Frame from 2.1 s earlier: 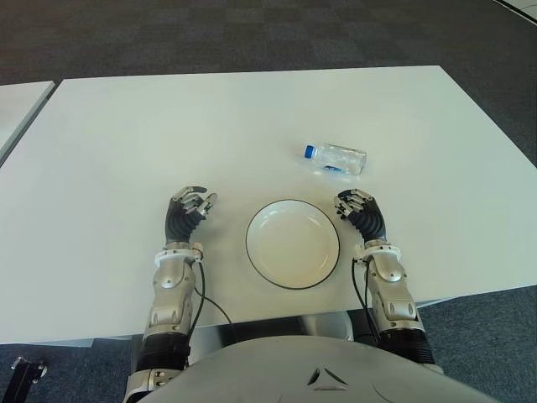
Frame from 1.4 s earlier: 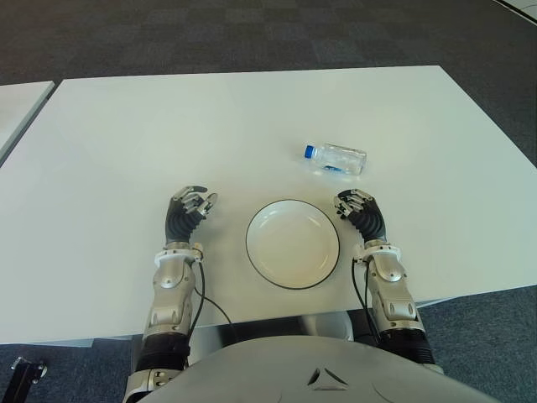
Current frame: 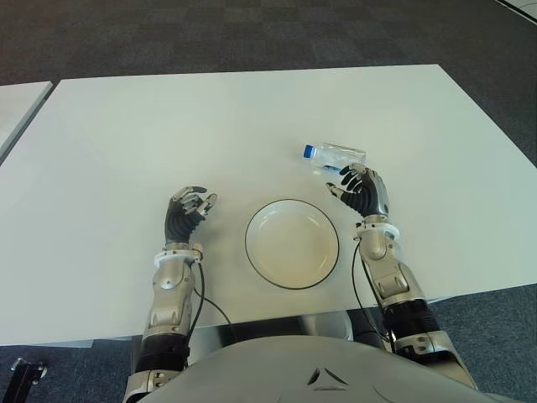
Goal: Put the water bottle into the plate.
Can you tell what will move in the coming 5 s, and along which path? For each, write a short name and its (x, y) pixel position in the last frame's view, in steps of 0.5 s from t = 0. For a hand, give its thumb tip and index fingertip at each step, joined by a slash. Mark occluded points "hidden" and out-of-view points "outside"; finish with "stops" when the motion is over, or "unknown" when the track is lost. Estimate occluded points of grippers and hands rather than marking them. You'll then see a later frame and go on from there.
right robot hand: (327, 185)/(341, 172) (324, 172)/(341, 154) (320, 162)/(343, 125) (313, 154)/(337, 124) (312, 159)/(333, 135) (316, 167)/(335, 141) (319, 175)/(337, 144) (321, 181)/(339, 149) (321, 180)/(341, 152) (322, 180)/(344, 153) (325, 174)/(350, 152)

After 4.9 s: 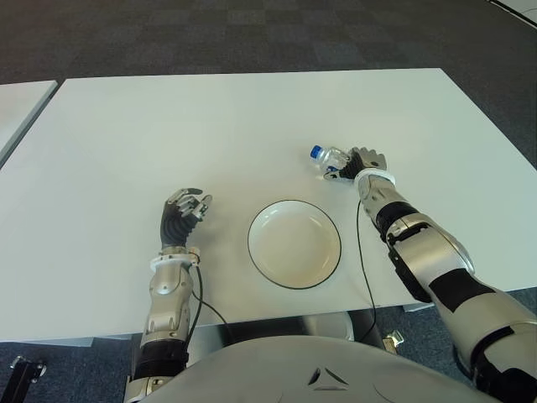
clear water bottle with blue cap: (341, 164) (347, 157) (357, 144) (351, 141) (337, 130) (324, 126) (305, 158) (289, 194) (275, 238) (275, 238) (272, 228)
right robot hand: (324, 176)/(349, 153) (329, 163)/(356, 151) (343, 136)/(366, 136) (341, 130)/(361, 131) (330, 122)/(344, 120) (315, 127)/(330, 118) (300, 177)/(306, 143) (292, 226)/(289, 174) (285, 266)/(271, 218) (287, 264)/(270, 219) (282, 254)/(273, 207)

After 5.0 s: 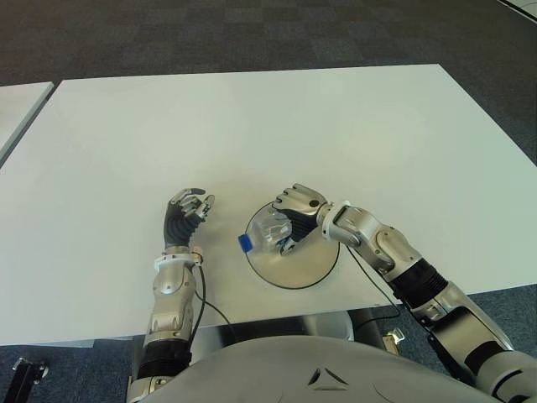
clear water bottle with blue cap: (272, 228) (272, 225) (275, 227) (277, 228) (276, 228) (277, 227) (280, 225) (283, 222) (288, 231) (294, 243) (294, 243)
right robot hand: (282, 254)/(273, 207) (280, 250)/(273, 204) (285, 251)/(275, 206) (287, 253)/(278, 208) (280, 255)/(278, 209) (278, 254)/(277, 207) (278, 247)/(270, 194) (279, 240)/(262, 181) (280, 234)/(264, 171) (281, 228)/(268, 161) (287, 209)/(288, 138)

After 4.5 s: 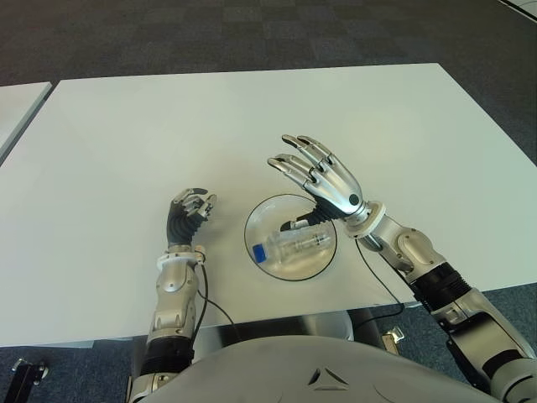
right robot hand: (281, 228)/(268, 161) (287, 209)/(288, 138) (293, 191)/(307, 114) (300, 174)/(328, 97) (313, 166)/(350, 106) (326, 177)/(353, 142) (337, 186)/(348, 170) (345, 184)/(348, 176) (344, 186)/(345, 181) stops

